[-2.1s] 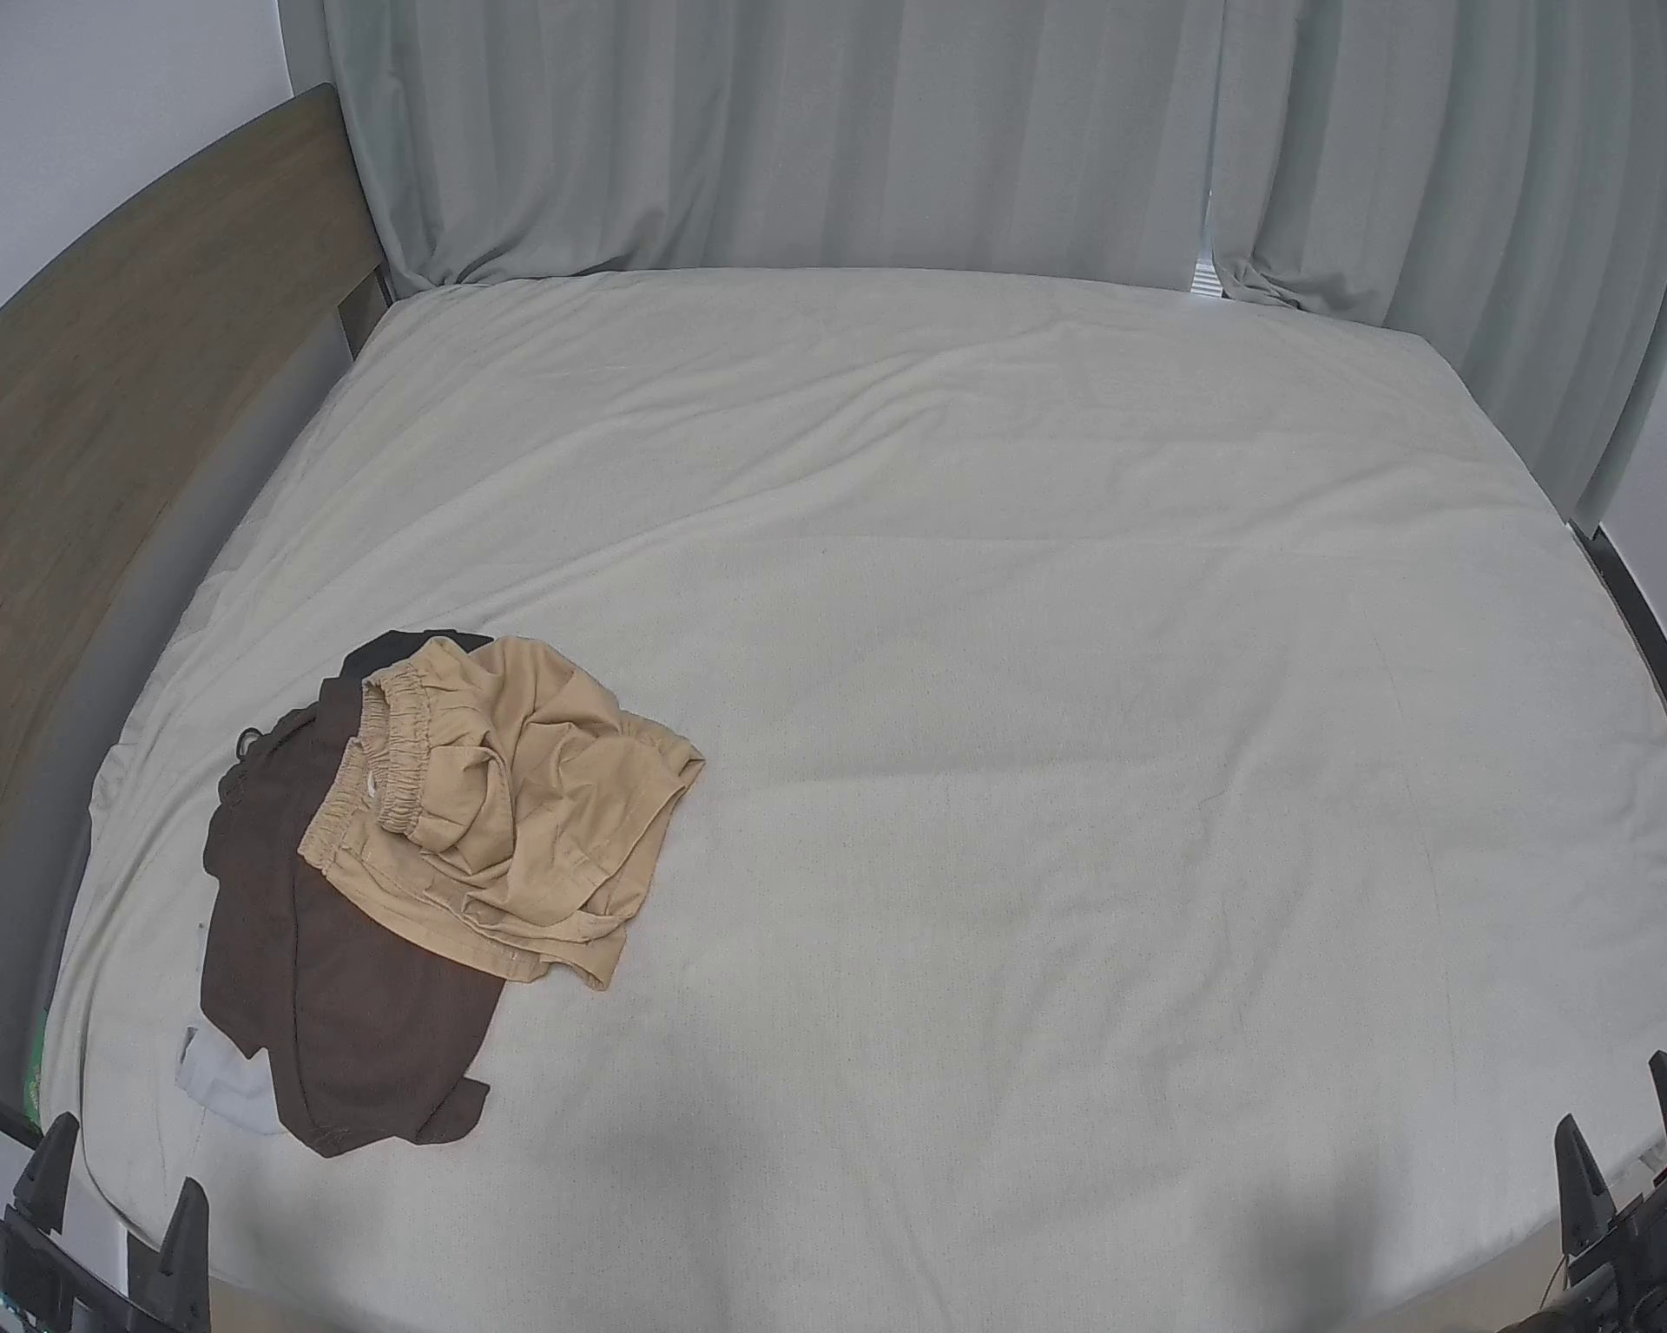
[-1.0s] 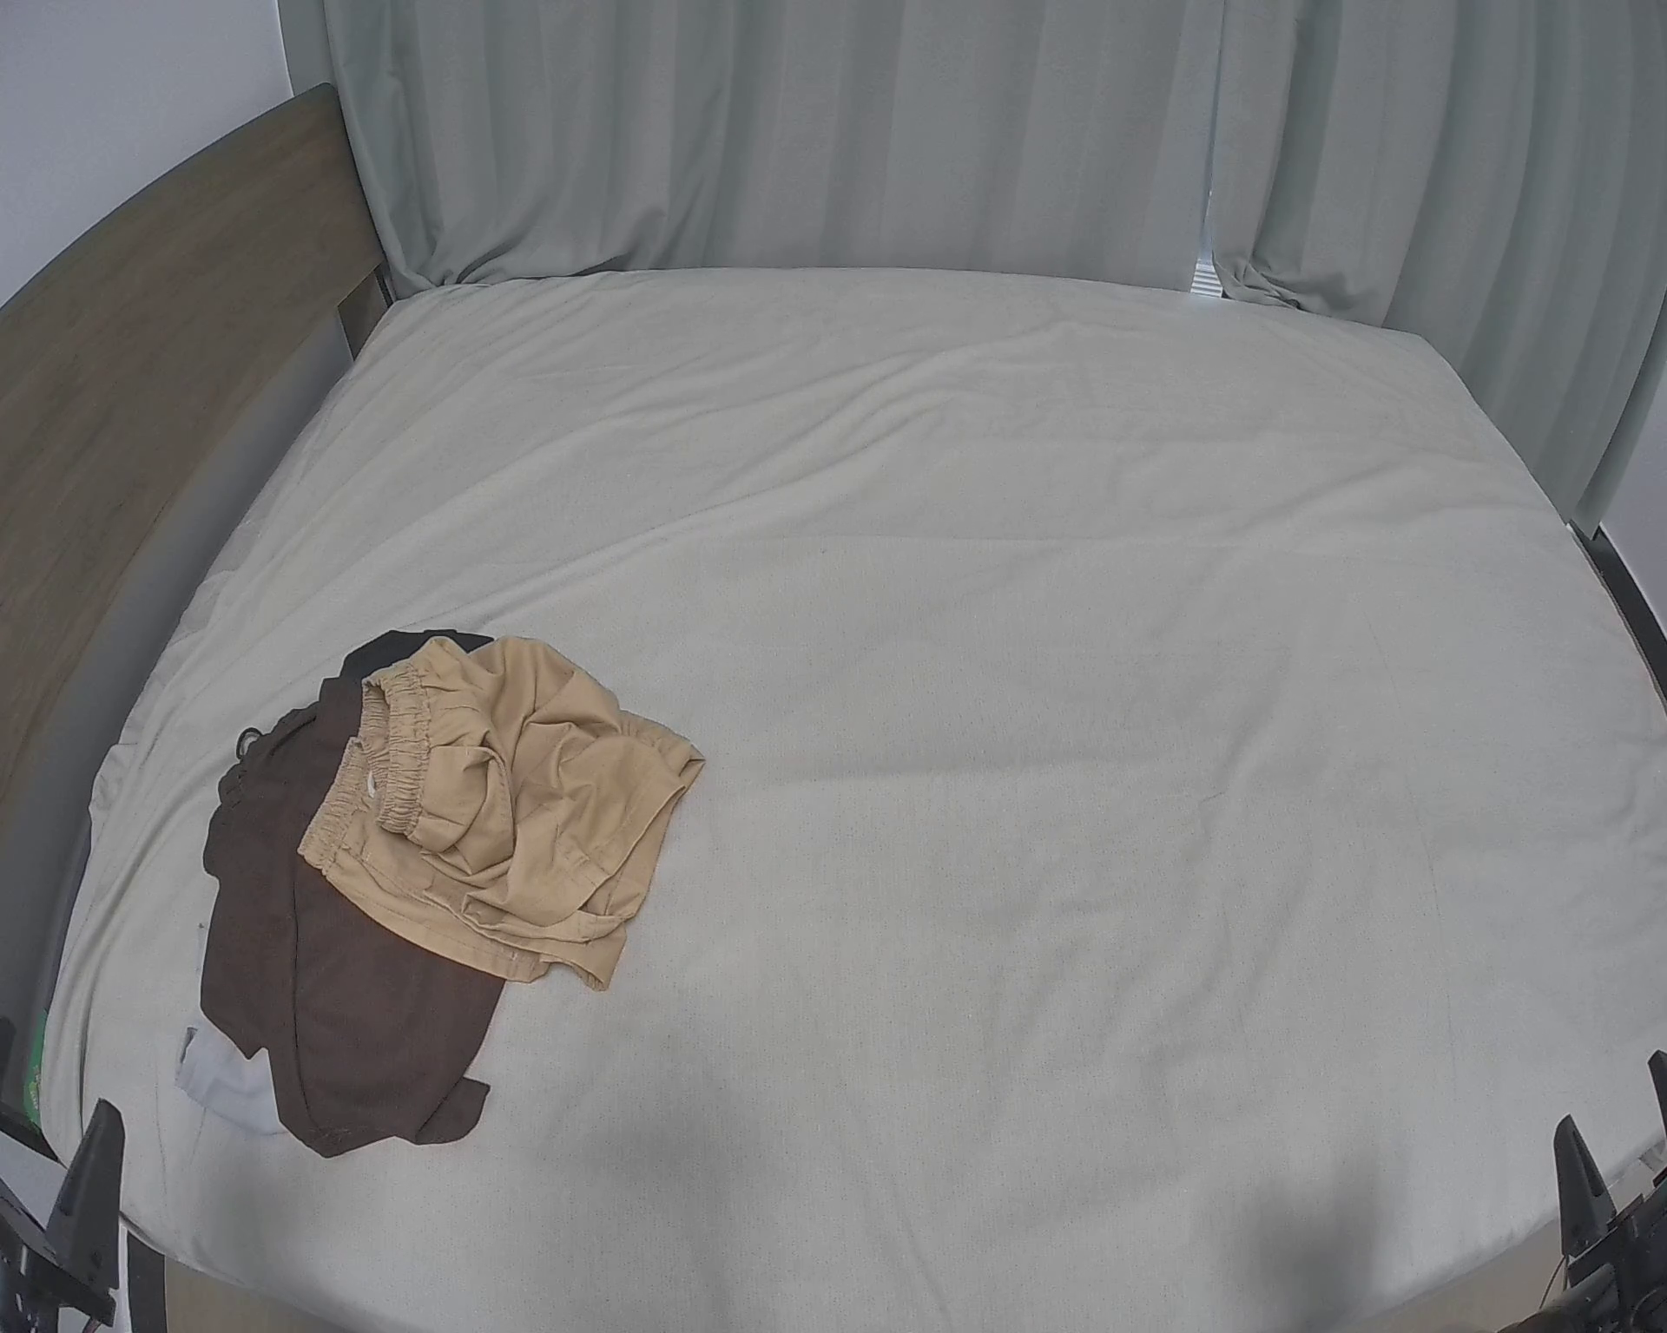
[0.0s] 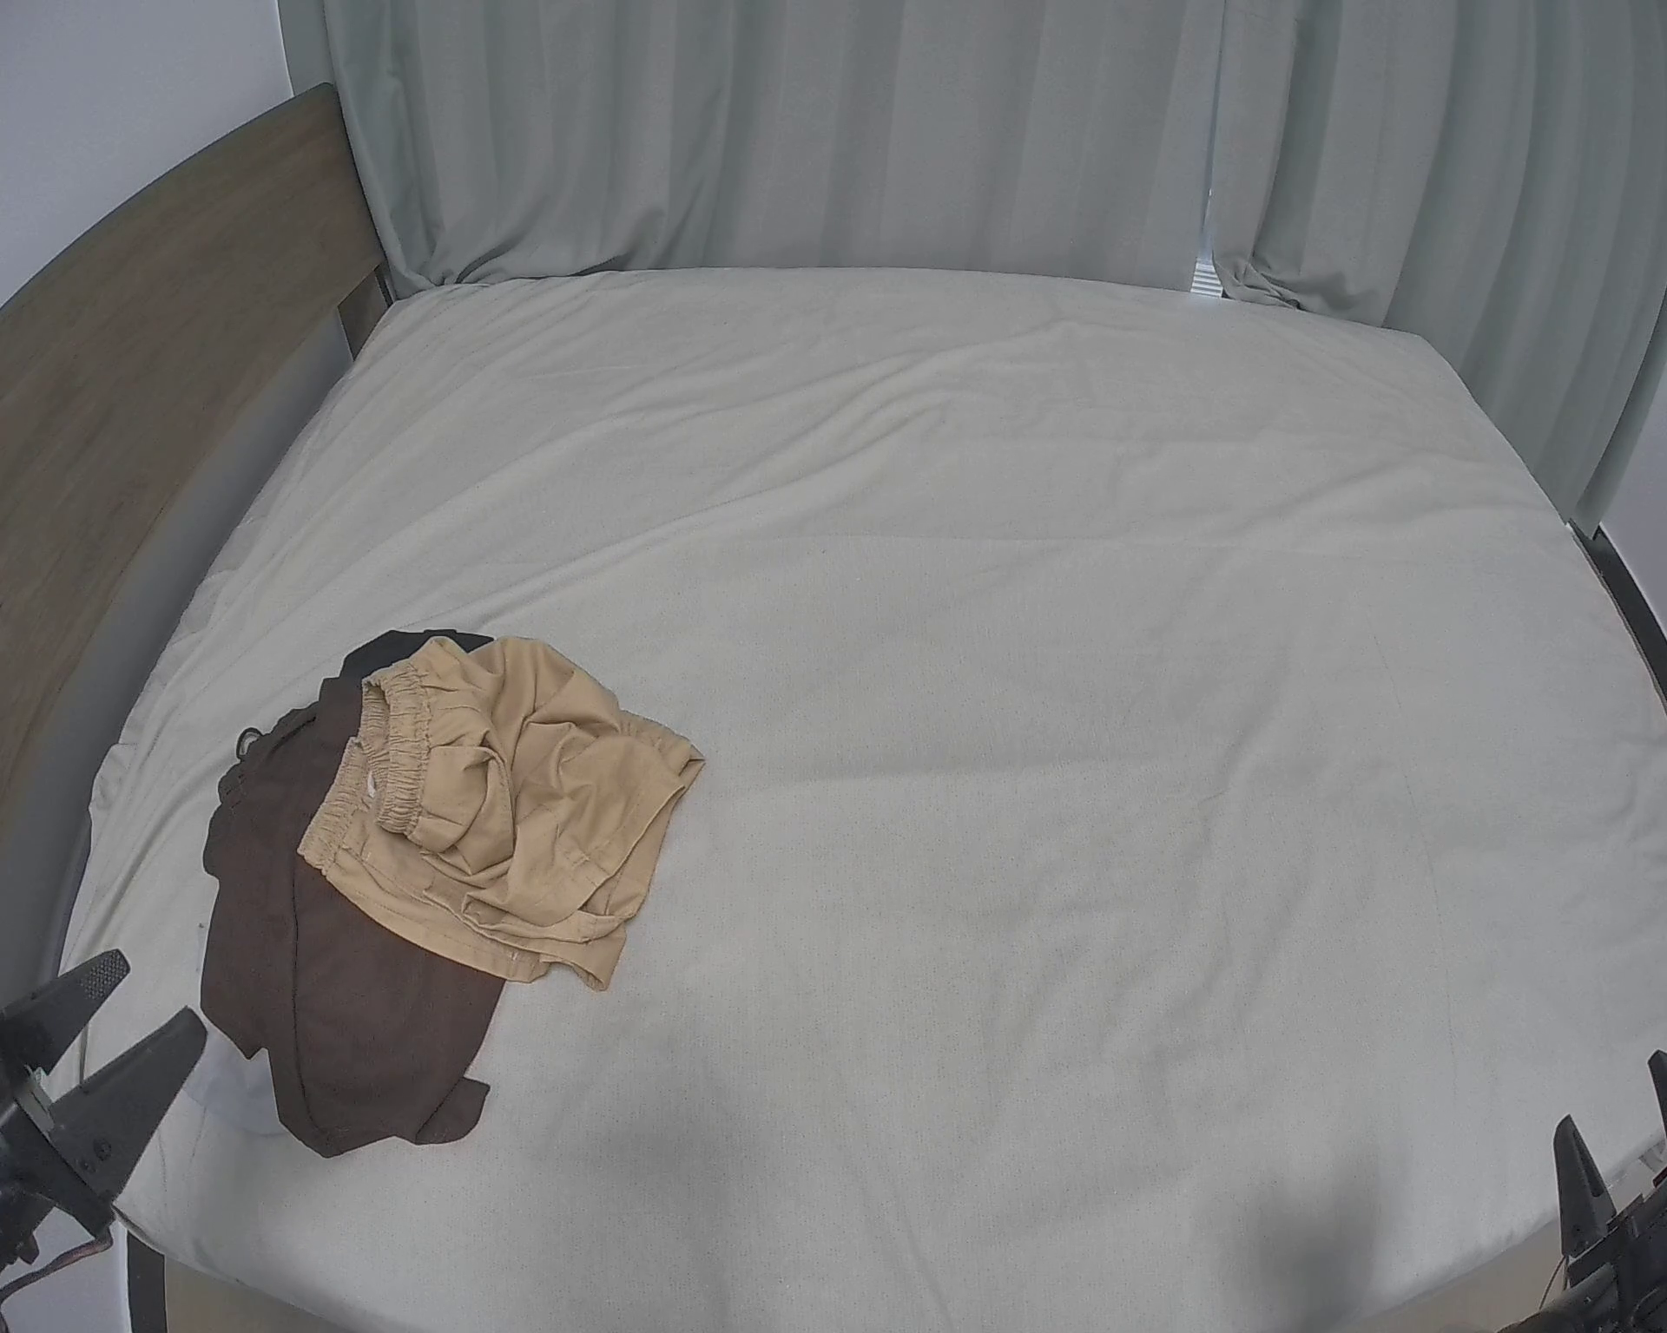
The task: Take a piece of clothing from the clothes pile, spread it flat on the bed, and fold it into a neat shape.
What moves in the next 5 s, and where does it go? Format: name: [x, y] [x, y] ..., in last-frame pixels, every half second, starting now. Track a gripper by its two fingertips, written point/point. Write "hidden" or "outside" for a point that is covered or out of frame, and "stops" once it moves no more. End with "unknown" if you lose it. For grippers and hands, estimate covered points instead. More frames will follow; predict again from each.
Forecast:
robot's left gripper: [119, 955]/[189, 1017] [210, 854]/[279, 880] [255, 795]/[323, 792] [284, 756]/[351, 741] [312, 744]/[376, 726] [353, 733]/[417, 719] [374, 734]/[438, 720] [420, 742]/[485, 732] [459, 746]/[465, 745] [453, 752]/[457, 751] [436, 724]/[439, 723]

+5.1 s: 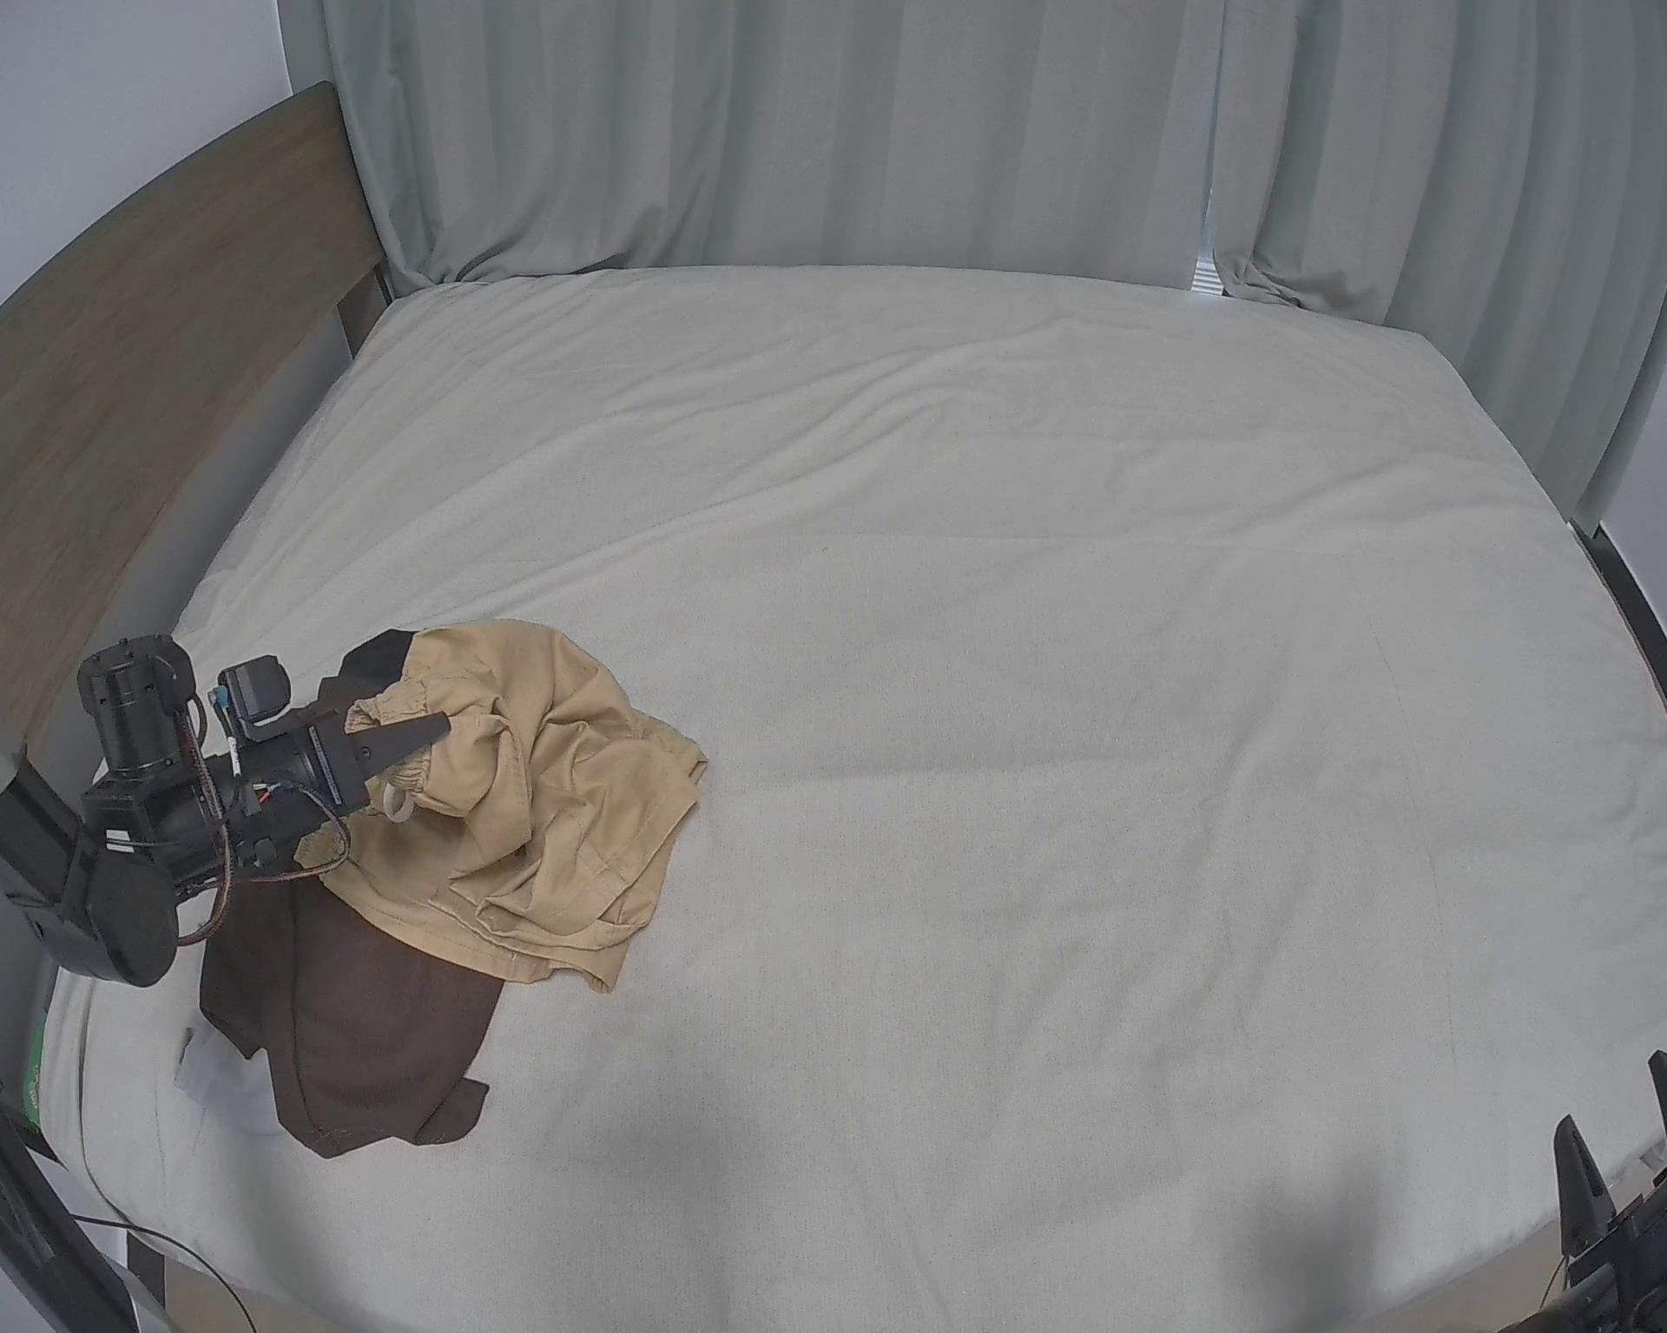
tan drawstring shorts: [508, 802] [511, 802] [518, 802] [550, 802] [599, 802] [647, 802] [715, 802] [827, 818] [927, 864] [1008, 913] [1098, 916]
robot's left gripper: [437, 722]/[440, 720] [450, 704]/[453, 703] [435, 681]/[437, 679] [433, 675]/[436, 672] [471, 630]/[473, 624] [550, 541]/[550, 532] [630, 506]/[631, 495] [814, 506]/[817, 494] [1054, 576]/[1060, 566] [1213, 650]/[1221, 642] [1319, 648]/[1327, 640]

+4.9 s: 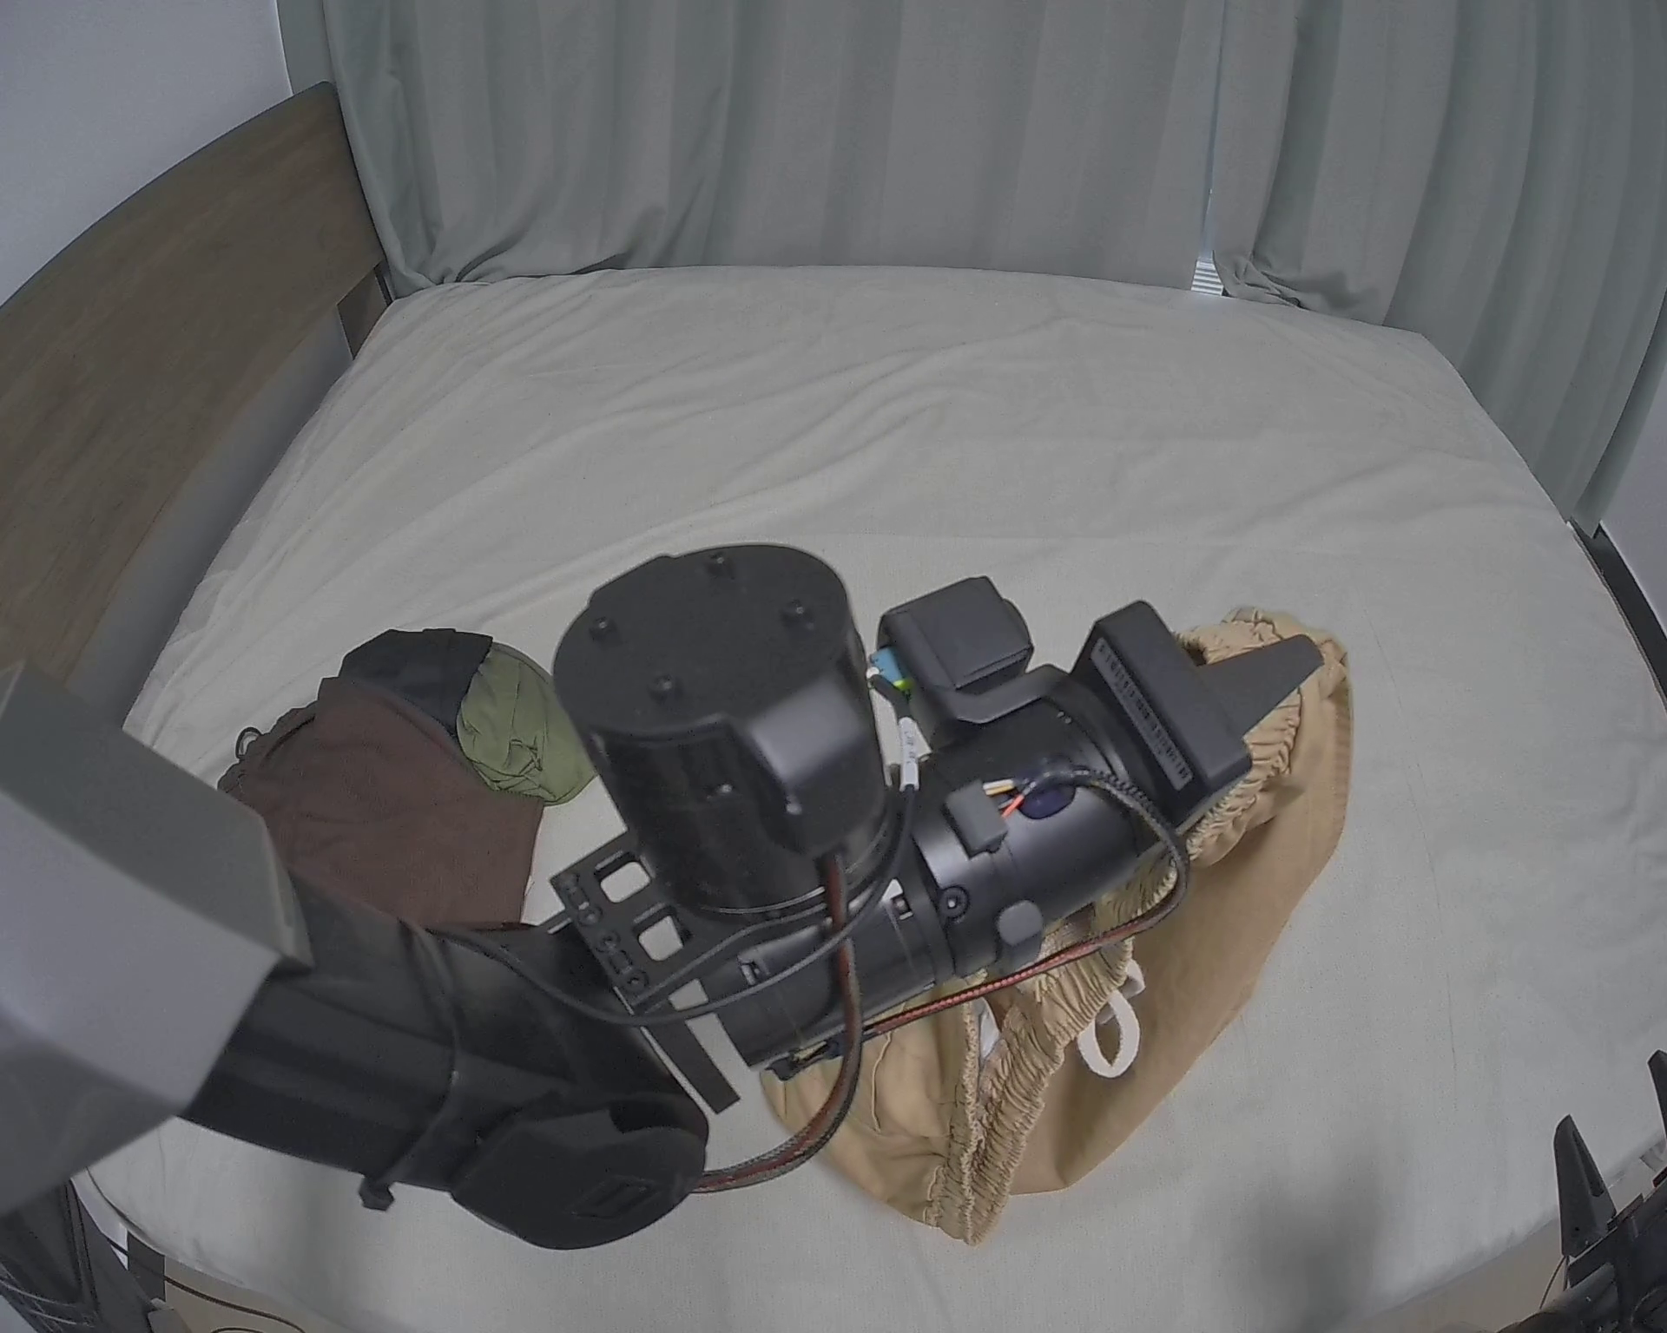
tan drawstring shorts: [1078, 922] [1179, 896] [1219, 833] [1060, 857] [985, 911] [963, 914] [942, 917] [922, 920] [911, 923] stops
robot's left gripper: [1306, 654]/[1314, 645] [1394, 571]/[1403, 561] [1331, 410]/[1336, 395] [1096, 590]/[1101, 580] [979, 720]/[983, 714] [868, 767]/[873, 762] [744, 740]/[749, 735] [678, 743]/[683, 738] [617, 757]/[621, 753] [608, 781]/[613, 778] [606, 772]/[611, 769]
robot's right gripper: [1572, 1111]/[1658, 1051] [1572, 1111]/[1658, 1051] [1572, 1111]/[1658, 1051] [1572, 1111]/[1658, 1051] [1572, 1111]/[1658, 1051] [1572, 1111]/[1658, 1051] [1572, 1111]/[1658, 1051] [1572, 1111]/[1658, 1051] [1572, 1112]/[1658, 1051] [1569, 1115]/[1657, 1050] [1609, 1084]/outside

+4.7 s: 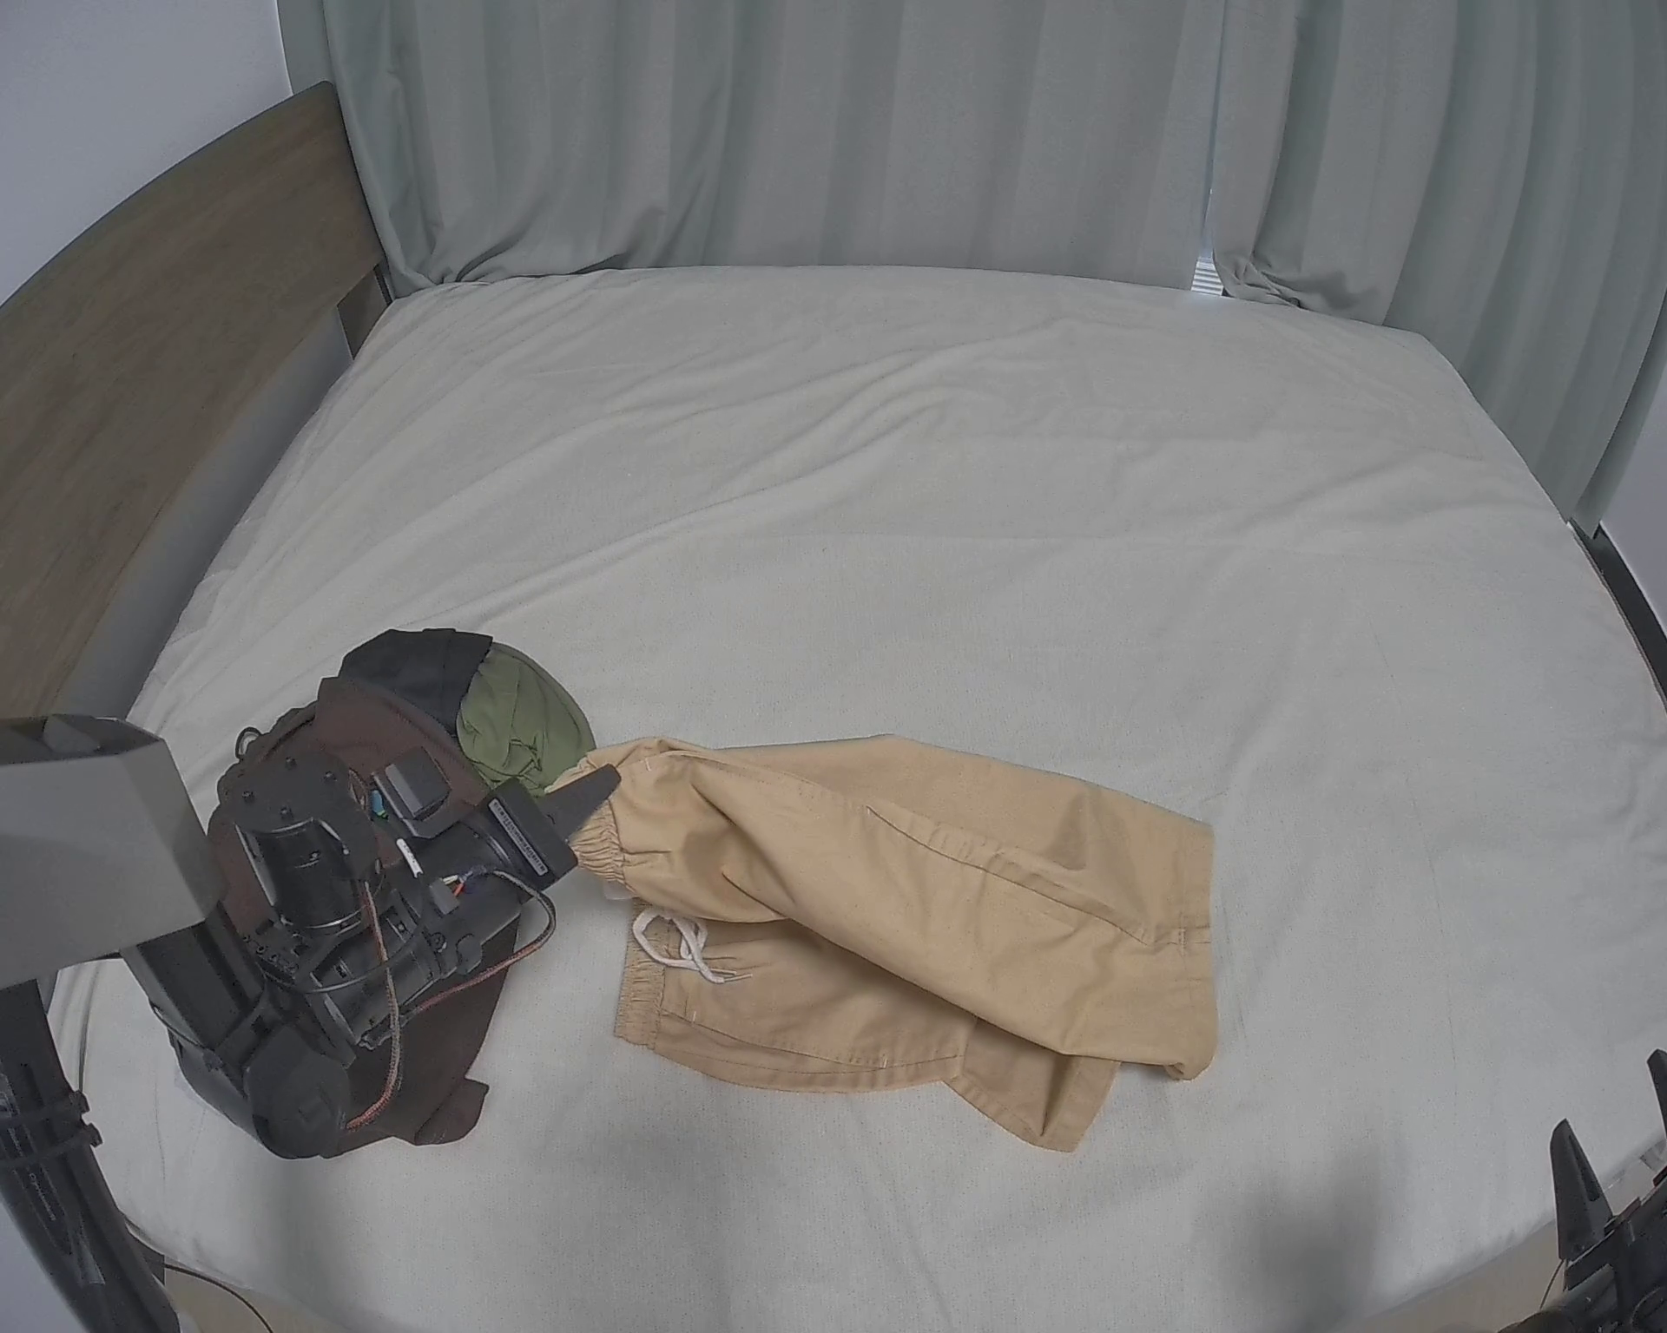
robot's left gripper: [606, 776]/[611, 773] [606, 772]/[611, 768] [609, 772]/[613, 768] [611, 761]/[616, 757] [605, 739]/[610, 736] [600, 747]/[605, 743] stops
robot's right gripper: [1569, 1115]/[1657, 1050] [1653, 1044]/outside [1632, 979]/[1661, 913] [1554, 1033]/[1548, 921] [1512, 1033]/[1469, 910] [1419, 920]/[1400, 881] [1326, 878]/[1339, 871] [1283, 877]/[1309, 881] [1255, 887]/[1290, 898] [1236, 883]/[1275, 901] [1204, 901]/[1244, 921]

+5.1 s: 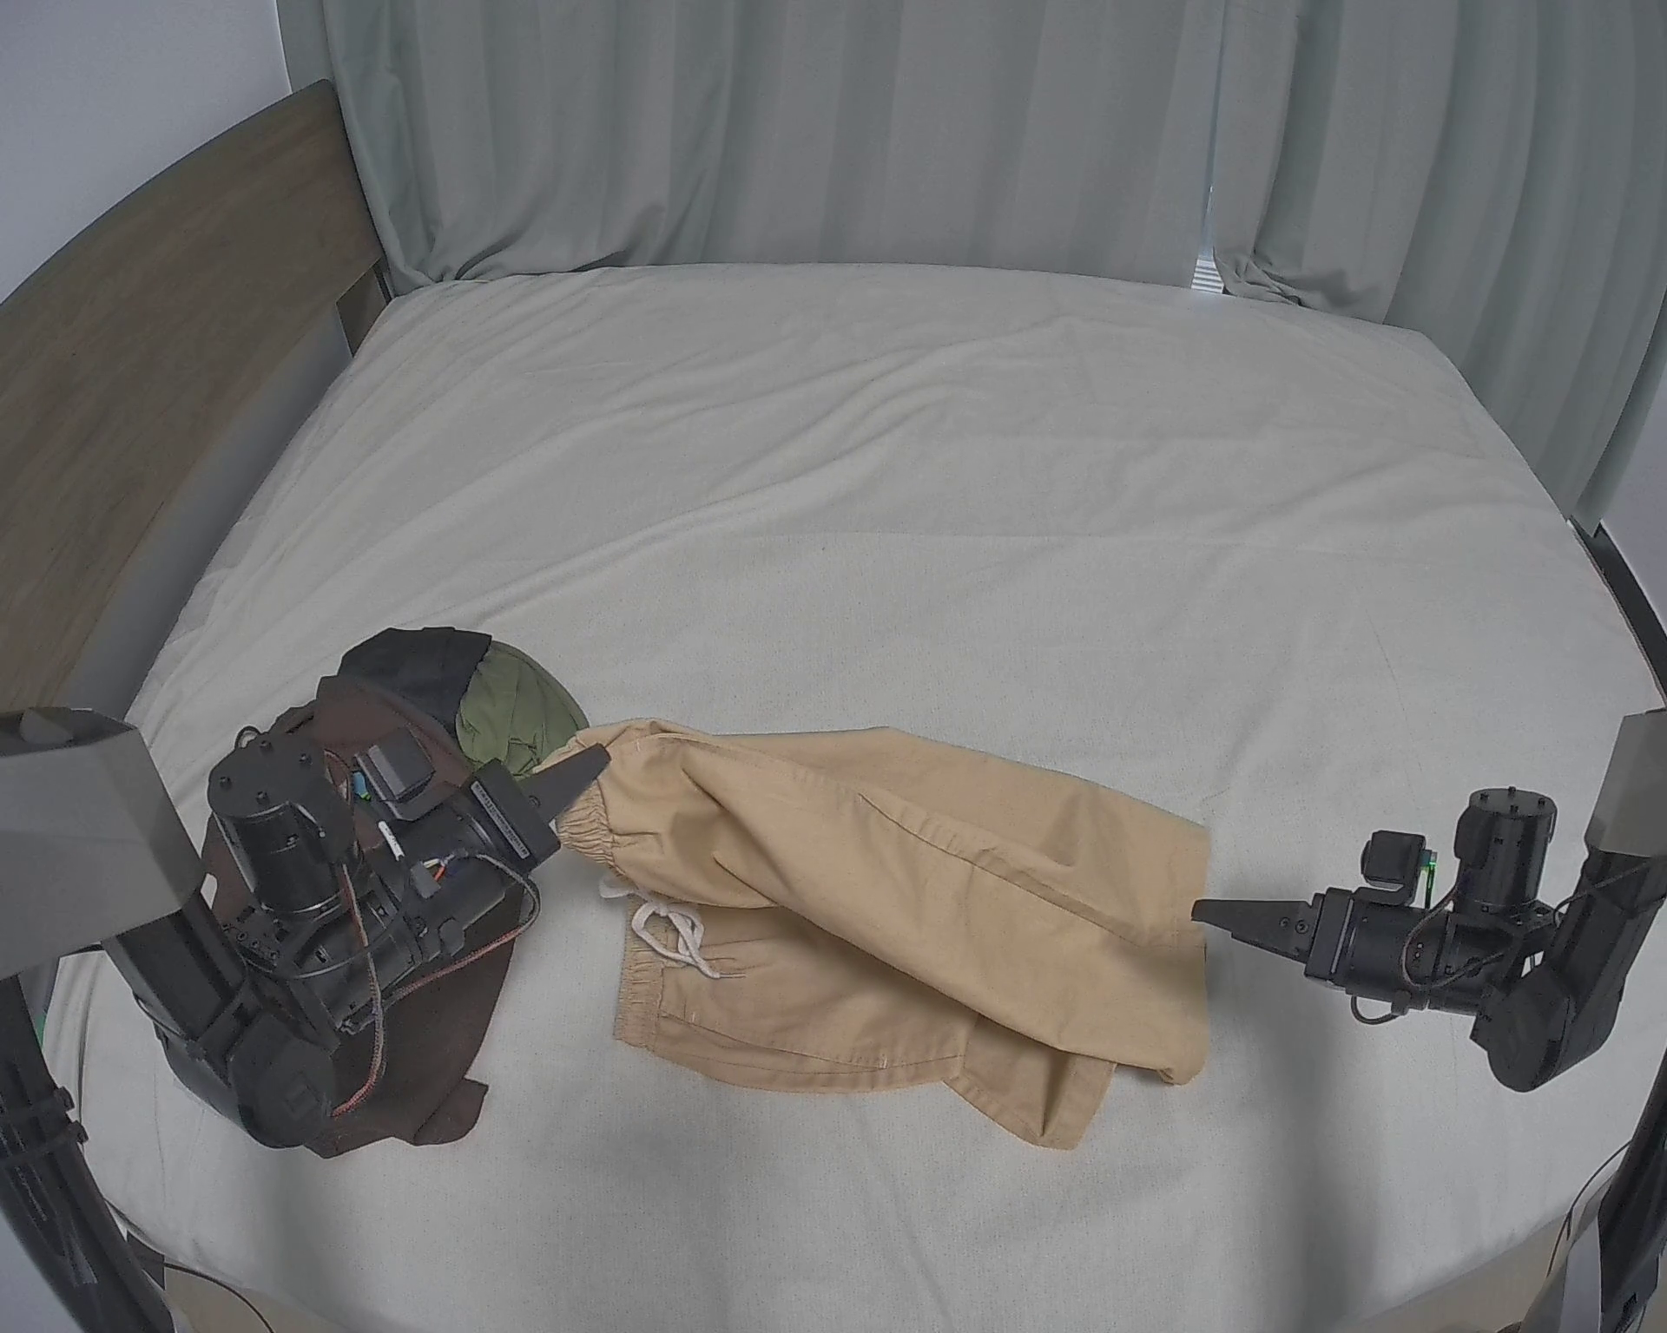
robot's right gripper: [1199, 904]/[1239, 924] [1176, 926]/[1220, 946] [1149, 929]/[1192, 953] [1162, 939]/[1165, 941] [1193, 940]/[1194, 941] [1200, 917]/[1206, 923] [1141, 908]/[1166, 924] [1102, 914]/[1135, 929] [1107, 924]/[1141, 947] [1086, 920]/[1125, 941] [1126, 900]/[1128, 901]

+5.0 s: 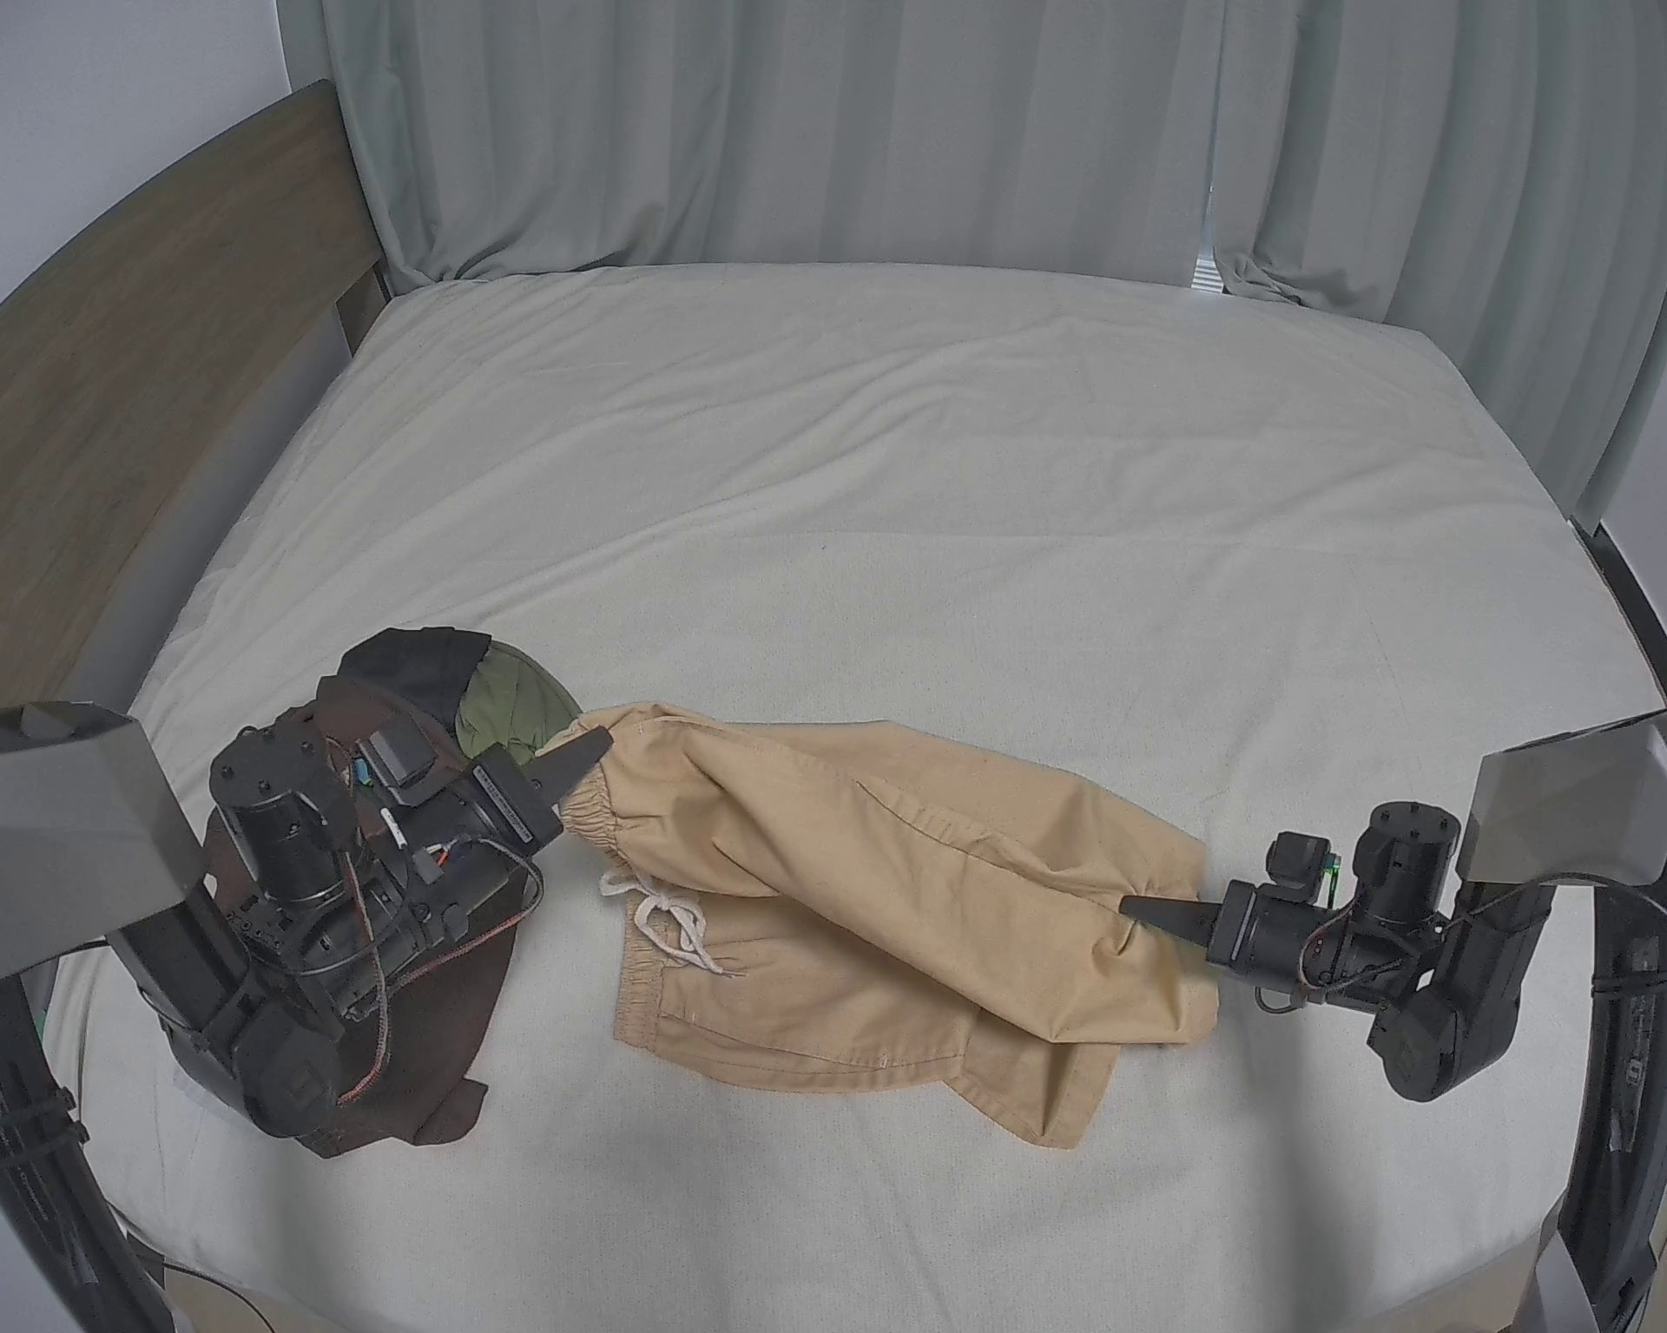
tan drawstring shorts: [896, 906] [891, 896] [886, 890] [886, 888] [883, 880] [884, 867] [885, 854] [887, 846] stops
robot's left gripper: [598, 739]/[602, 735] [573, 690]/[577, 687] [572, 686]/[576, 682] [571, 686]/[575, 682] [562, 673]/[566, 669] [551, 635]/[555, 631] [548, 619]/[551, 615] [545, 613]/[549, 609] stops
robot's right gripper: [1126, 900]/[1128, 901] [1163, 841]/[1165, 843] [1147, 818]/[1176, 846] [1167, 825]/[1170, 829] [1184, 805]/[1185, 806] [1207, 765]/[1208, 766] [1246, 733]/[1247, 734] [1263, 720]/[1264, 721] [1270, 726]/[1270, 727] [1280, 713]/[1281, 713] [1281, 695]/[1282, 696]

